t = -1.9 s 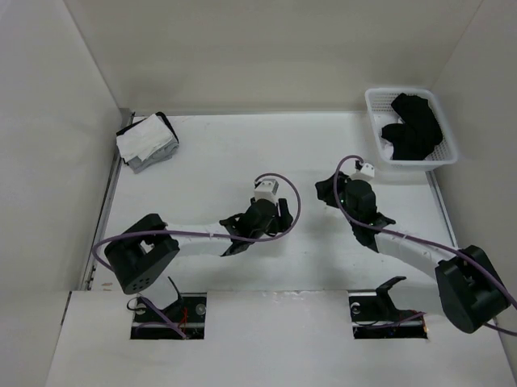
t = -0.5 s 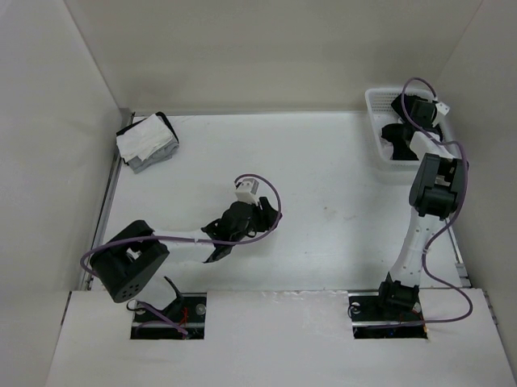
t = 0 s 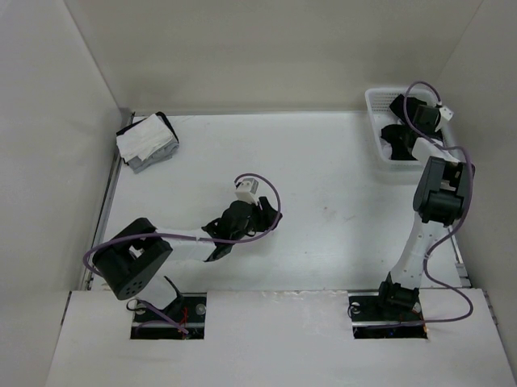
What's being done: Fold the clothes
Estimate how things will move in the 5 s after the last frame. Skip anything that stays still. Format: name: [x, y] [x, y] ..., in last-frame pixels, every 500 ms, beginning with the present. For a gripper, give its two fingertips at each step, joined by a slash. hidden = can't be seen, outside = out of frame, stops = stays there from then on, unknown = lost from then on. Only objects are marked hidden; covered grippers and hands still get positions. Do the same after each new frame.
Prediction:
black tank top: [412, 129] [355, 146] [287, 190] [265, 216] [265, 216] [265, 216] [260, 215] [251, 213] [247, 211] stops
robot's left gripper: [271, 214]/[281, 214] [269, 212]/[279, 212] [218, 194]/[226, 189] [218, 205]/[226, 201] [224, 238]/[234, 235] [229, 252]/[242, 247] [235, 248]/[237, 247] [194, 162]/[196, 161] [155, 111]/[157, 110] [197, 120]/[200, 119] [204, 152]/[211, 147]
robot's right gripper: [412, 137]/[412, 137] [417, 69]/[417, 69] [319, 117]/[319, 117] [292, 164]/[298, 166] [280, 269]/[286, 267] [266, 284]/[277, 281] [265, 279]/[265, 279] [305, 190]/[305, 190] [333, 136]/[333, 136] [288, 115]/[288, 115] [295, 146]/[295, 146]

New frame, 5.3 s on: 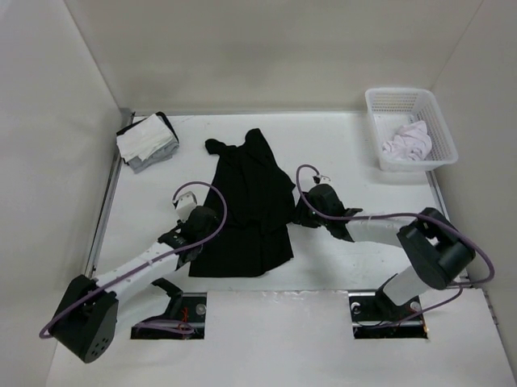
black tank top: [246, 210] [250, 216] [253, 215] [256, 215] [260, 212] [264, 204] [266, 194] stops
robot's left gripper: [204, 233]/[213, 229] [208, 222]/[216, 218] [204, 217]/[211, 212] [205, 212]/[212, 207] [205, 212]/[212, 206] [200, 210]/[208, 203] [197, 232]/[203, 228] [201, 245]/[208, 240] [206, 240]/[209, 238] [201, 226]/[203, 225] [194, 214]/[195, 213]
robot's right gripper: [290, 216]/[296, 218] [286, 206]/[286, 206] [302, 183]/[302, 183] [298, 179]/[298, 179] [310, 187]/[310, 187] [306, 137]/[312, 139] [299, 185]/[303, 186] [300, 197]/[305, 198] [296, 198]/[301, 199] [318, 201]/[325, 203] [320, 207]/[328, 210]

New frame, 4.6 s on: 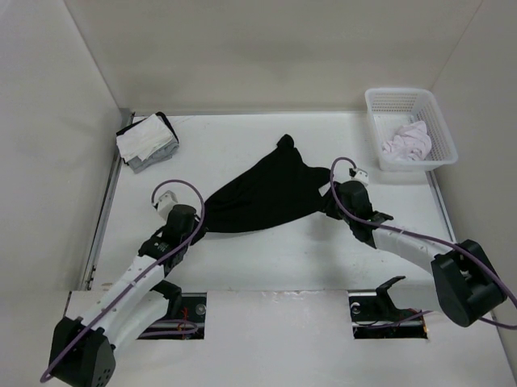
black tank top: [267, 193] [266, 190] [265, 190] [265, 190] [261, 183] [255, 177] [253, 188] [251, 123] [254, 139] [250, 198] [249, 187]
robot's left gripper: [201, 226]/[203, 225] [194, 214]/[195, 213] [191, 216]/[192, 215] [192, 215]/[193, 214] [160, 159]/[161, 158] [64, 113]/[65, 112] [163, 111]/[164, 110] [151, 64]/[152, 62] [177, 170]/[178, 169] [176, 224]/[177, 223] [182, 184]/[183, 182]
robot's right gripper: [318, 201]/[325, 203] [320, 207]/[328, 210] [316, 207]/[321, 209] [316, 208]/[316, 208] [361, 150]/[361, 150] [433, 98]/[433, 98] [337, 81]/[337, 81] [345, 33]/[345, 33] [325, 165]/[325, 165] [310, 256]/[310, 256] [313, 174]/[313, 174]

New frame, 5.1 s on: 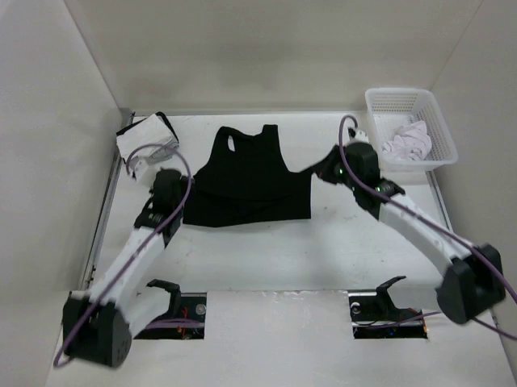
black tank top: [249, 184] [253, 154] [253, 154] [254, 161] [256, 169] [257, 178] [258, 181] [258, 181] [258, 181] [258, 200] [260, 208]
robot's left gripper: [184, 177]/[185, 176] [185, 122]/[191, 114] [186, 189]/[192, 180] [196, 186]/[200, 176] [201, 182]/[202, 181] [184, 214]/[187, 208] [191, 217]/[194, 214] [193, 208]/[197, 203] [199, 205]/[199, 204] [171, 176]/[171, 175] [151, 172]/[152, 171]
robot's right gripper: [313, 166]/[313, 166] [302, 111]/[309, 115] [309, 172]/[309, 172] [307, 178]/[313, 181] [307, 185]/[307, 185] [318, 214]/[318, 214] [316, 212]/[316, 212] [317, 209]/[317, 209] [316, 208]/[316, 208] [343, 177]/[343, 177] [343, 168]/[343, 168]

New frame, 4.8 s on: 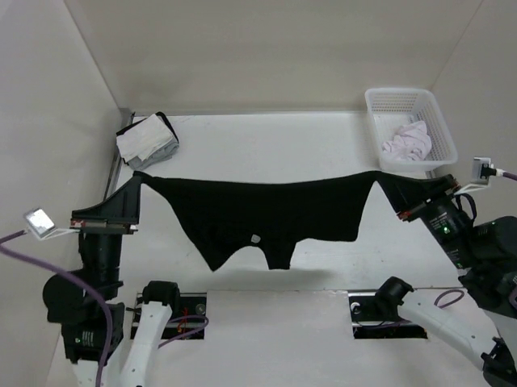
black tank top: [261, 211] [257, 200] [256, 193] [259, 191] stops
robot's left gripper: [138, 174]/[138, 174] [180, 170]/[181, 168] [172, 108]/[173, 106] [193, 225]/[194, 224] [181, 217]/[183, 212] [196, 171]/[202, 164] [199, 148]/[206, 144] [203, 147]/[208, 144] [205, 148]/[207, 147] [205, 144]/[206, 143] [209, 148]/[210, 147]
robot's right gripper: [377, 170]/[377, 170] [316, 171]/[316, 171] [322, 105]/[322, 105] [318, 199]/[318, 199] [327, 213]/[327, 214] [321, 174]/[321, 174] [310, 177]/[310, 177] [302, 179]/[302, 179] [309, 151]/[315, 154] [316, 144]/[322, 147] [314, 145]/[321, 149]

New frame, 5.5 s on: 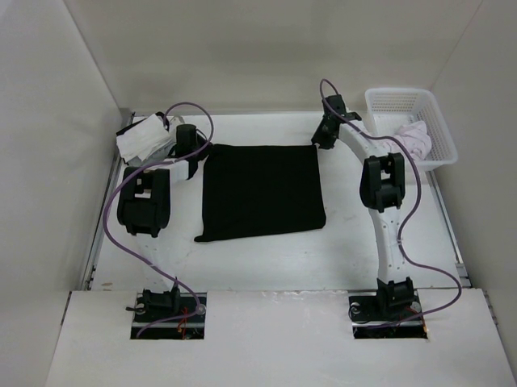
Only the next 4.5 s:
black tank top: [262, 191] [262, 191] [260, 175] [259, 154] [265, 146] [272, 137] [275, 133] [269, 145] [253, 196] [250, 197]
robot's left gripper: [211, 145]/[212, 144] [208, 145]/[209, 144] [207, 148]/[208, 147] [167, 91]/[168, 90] [80, 92]/[81, 93] [189, 91]/[190, 90] [181, 45]/[182, 44] [191, 142]/[192, 142] [177, 211]/[178, 211] [186, 175]/[187, 174]
robot's right gripper: [315, 145]/[319, 147] [313, 145]/[314, 146] [314, 153]/[314, 153] [354, 109]/[354, 109] [451, 97]/[451, 97] [340, 78]/[340, 78] [353, 32]/[353, 32] [337, 151]/[337, 151] [314, 253]/[314, 253] [313, 174]/[313, 174]

